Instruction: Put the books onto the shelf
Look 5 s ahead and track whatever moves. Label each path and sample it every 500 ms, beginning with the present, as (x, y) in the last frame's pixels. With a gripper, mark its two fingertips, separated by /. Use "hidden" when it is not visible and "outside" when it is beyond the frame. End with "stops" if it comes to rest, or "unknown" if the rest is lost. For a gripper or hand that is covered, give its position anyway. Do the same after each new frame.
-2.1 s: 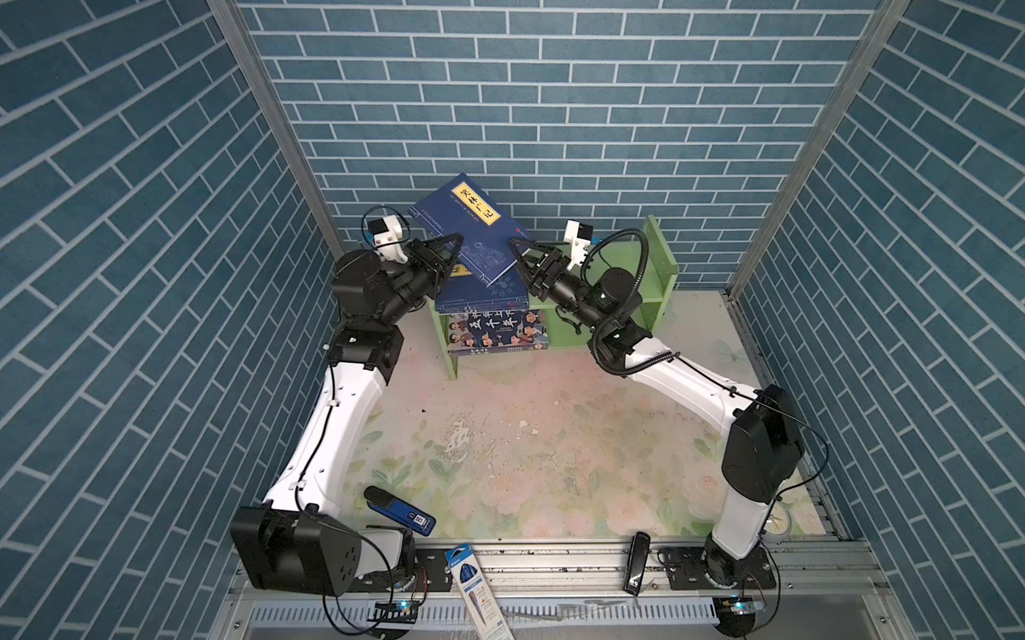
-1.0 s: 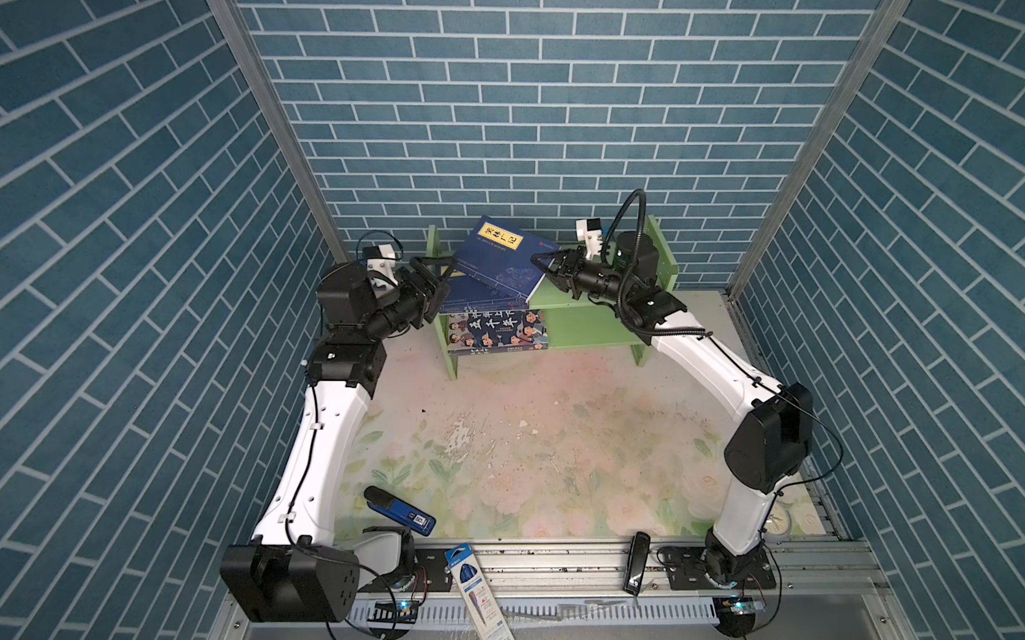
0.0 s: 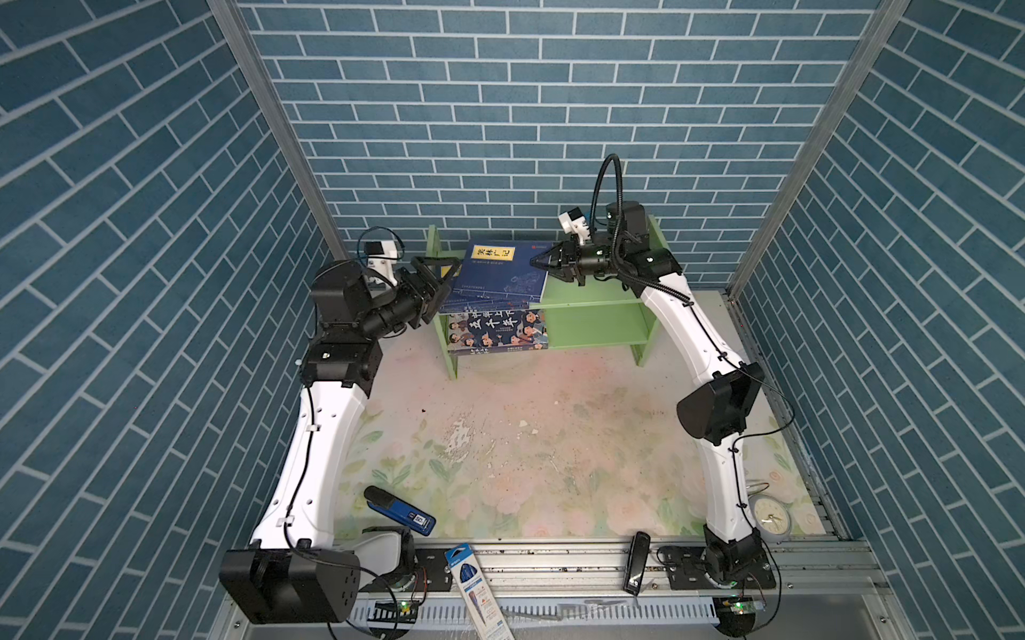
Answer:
dark blue book with yellow label: (503, 269) (501, 274) (500, 275) (500, 275) (499, 275) (496, 276) (493, 276) (488, 274) stops
robot's left gripper: (449, 285)/(458, 262) (449, 283)/(457, 259) (449, 281)/(457, 257) (450, 282)/(456, 256) (450, 281)/(457, 256) (450, 281)/(457, 256) (450, 282)/(457, 256) (450, 283)/(457, 257) (450, 283)/(457, 257) (447, 284)/(460, 262) (423, 291)/(462, 308)
robot's right gripper: (531, 263)/(532, 265) (528, 264)/(532, 271) (539, 256)/(545, 265) (547, 255)/(555, 265) (539, 268)/(548, 278) (538, 277)/(542, 281) (533, 271)/(534, 272) (526, 270)/(528, 272) (519, 269)/(521, 270) (516, 266)/(520, 271) (529, 250)/(535, 256)

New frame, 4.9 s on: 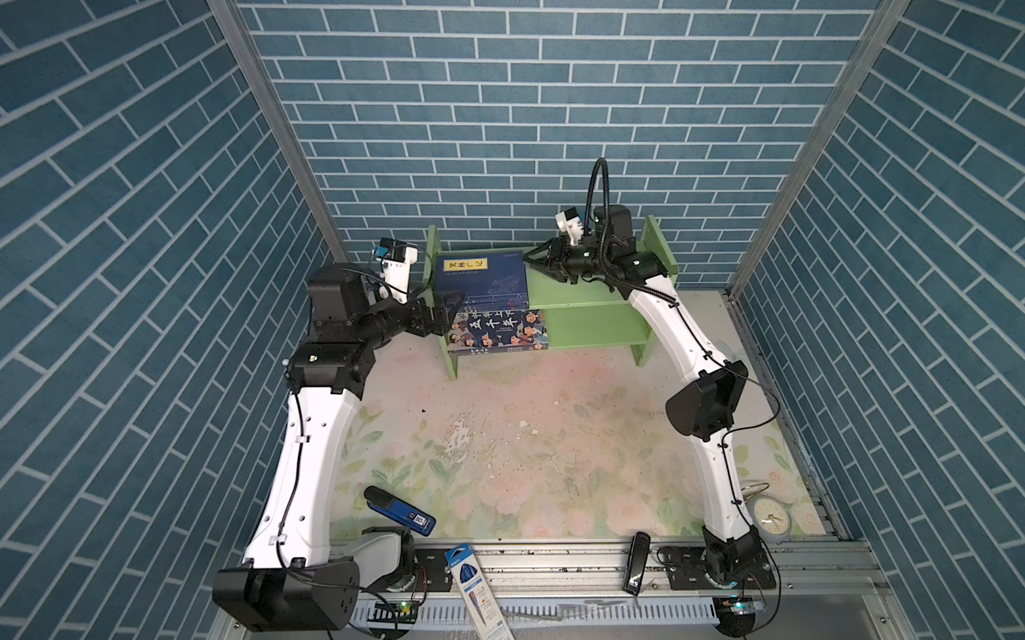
robot's left gripper: (425, 285)/(463, 295) (408, 312)/(446, 332) (396, 288)/(438, 305) (407, 291)/(446, 311) (403, 292)/(443, 311) (401, 290)/(441, 309) (399, 297)/(438, 310) (404, 281)/(436, 278) stops
robot's right gripper: (524, 257)/(530, 263) (544, 229)/(550, 235) (542, 248)/(548, 254) (544, 242)/(550, 249) (545, 243)/(551, 249) (545, 241)/(550, 248) (540, 240)/(546, 247) (530, 260)/(536, 266) (519, 261)/(524, 265) stops

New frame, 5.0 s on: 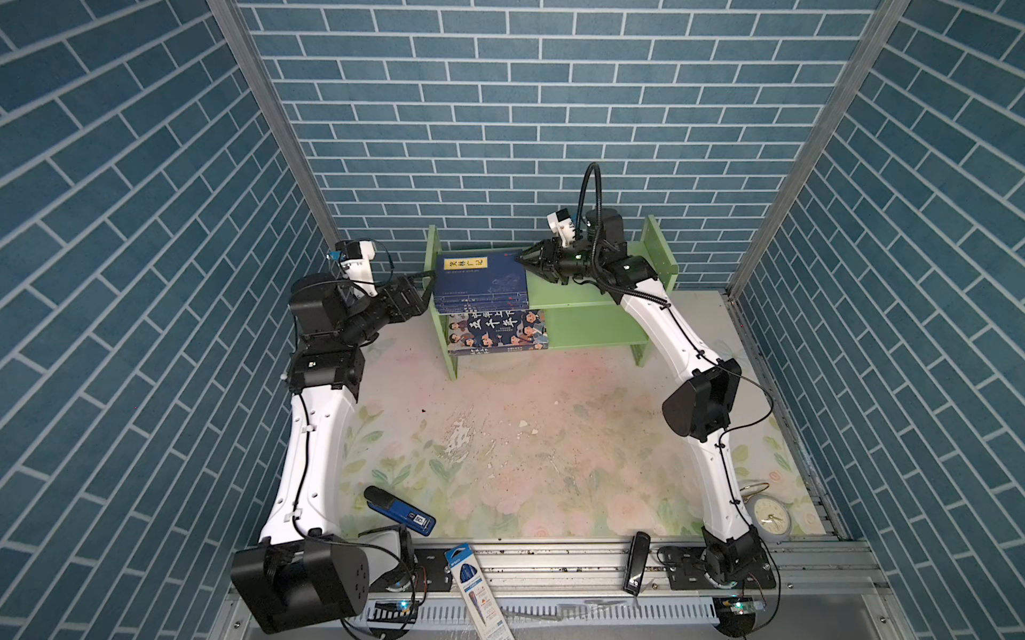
robot's left gripper: (404, 280)/(434, 274) (386, 286)/(420, 276) (394, 387)/(431, 379) (401, 396)/(437, 397) (398, 383)/(433, 384) (394, 378)/(431, 380) (400, 379)/(435, 380) (407, 376)/(444, 379) stops
robot's right gripper: (515, 258)/(521, 264) (571, 207)/(587, 215) (622, 332)/(657, 333) (658, 384)/(700, 390) (697, 378)/(740, 392) (699, 389)/(738, 401) (700, 385)/(738, 396) (689, 376)/(725, 384) stops

